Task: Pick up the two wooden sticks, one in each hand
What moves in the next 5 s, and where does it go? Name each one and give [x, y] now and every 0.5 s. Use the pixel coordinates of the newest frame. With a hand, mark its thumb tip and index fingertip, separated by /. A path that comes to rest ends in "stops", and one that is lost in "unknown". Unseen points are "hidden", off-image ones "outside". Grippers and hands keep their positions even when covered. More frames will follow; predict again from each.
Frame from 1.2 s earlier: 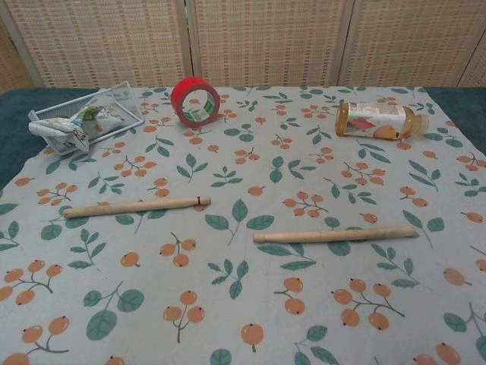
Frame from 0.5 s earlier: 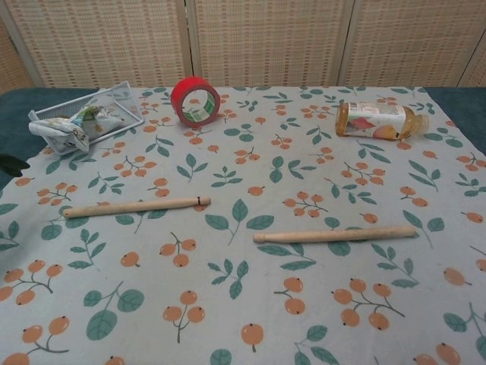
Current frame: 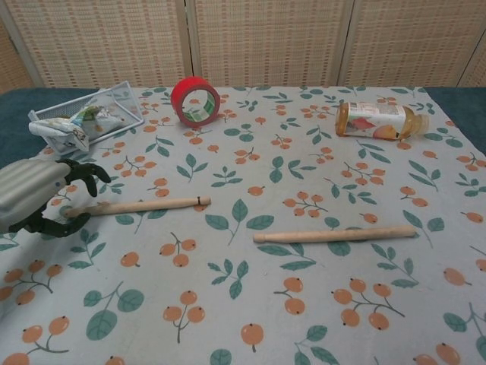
wooden drumstick with black band: [137, 207] [137, 207] [137, 207] [136, 209] [137, 208] [119, 186] [100, 169] [93, 170] [92, 174] [89, 173] [113, 159]
plain wooden drumstick: [336, 235] [336, 235] [336, 235] [336, 235] [336, 235] [336, 235] [336, 235] [336, 237] [337, 242] [337, 236] [301, 203]
left robot hand: [90, 215]/[110, 181] [106, 218]/[121, 194] [111, 220]/[123, 203] [111, 220]/[119, 206] [112, 218]/[116, 206] [96, 199]/[99, 185] [79, 185]/[82, 170] [72, 185]/[75, 170] [70, 189]/[74, 174] [67, 188]/[71, 173] [89, 176]/[92, 162]
right robot hand: outside outside outside outside outside outside [446, 228]/[417, 191] [383, 249]/[358, 221] [377, 249]/[364, 236] [377, 245]/[366, 231] [344, 221]/[335, 205]

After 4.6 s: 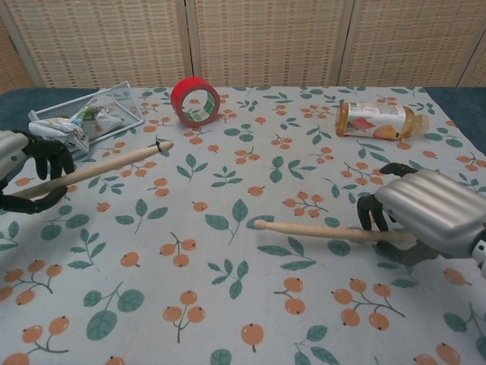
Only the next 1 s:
wooden drumstick with black band: [89, 173] [119, 155] [150, 138]
plain wooden drumstick: [336, 233] [293, 195] [249, 157]
left robot hand: [67, 187]/[71, 173] [94, 174]/[97, 159] [121, 160]/[124, 145]
right robot hand: [377, 244]/[367, 230] [335, 215]/[327, 199] [293, 186]/[286, 168]

